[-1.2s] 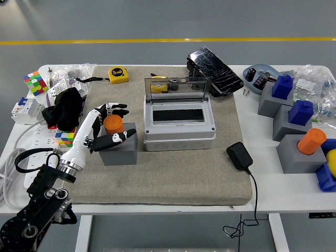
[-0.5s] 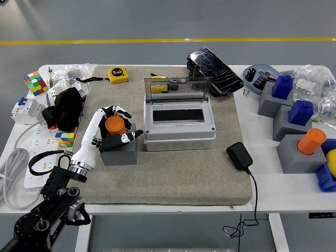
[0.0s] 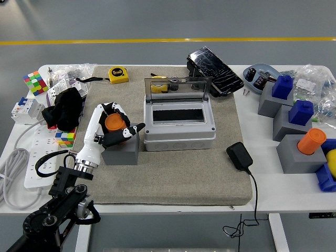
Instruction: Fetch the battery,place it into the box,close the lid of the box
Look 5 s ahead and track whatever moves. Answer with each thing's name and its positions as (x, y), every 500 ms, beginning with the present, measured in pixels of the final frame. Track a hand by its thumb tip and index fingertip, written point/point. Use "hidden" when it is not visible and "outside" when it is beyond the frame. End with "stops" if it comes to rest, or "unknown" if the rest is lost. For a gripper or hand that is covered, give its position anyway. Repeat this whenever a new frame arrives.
orange cylindrical battery: (116, 127) (119, 117) (165, 108) (180, 109) (174, 112) (165, 118) (167, 117) (168, 116) (180, 117) (189, 117) (189, 117)
black and white robot hand: (144, 125)/(129, 124) (150, 118)/(132, 115) (190, 124)/(184, 100) (202, 128)/(201, 99) (200, 128)/(201, 103) (204, 130)/(206, 106) (220, 120)/(219, 93) (174, 123)/(168, 101) (193, 137)/(188, 115) (218, 134)/(215, 108) (216, 112)/(214, 82)

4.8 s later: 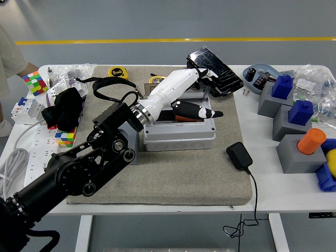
black and white robot hand: (223, 114)/(222, 84) (207, 109)/(202, 78) (210, 123)/(204, 91) (213, 140)/(207, 111) (198, 97)/(193, 68) (137, 73)/(132, 54) (121, 72)/(113, 57) (118, 77)/(112, 60) (116, 83)/(109, 66) (113, 86)/(106, 69) (111, 86)/(104, 69)

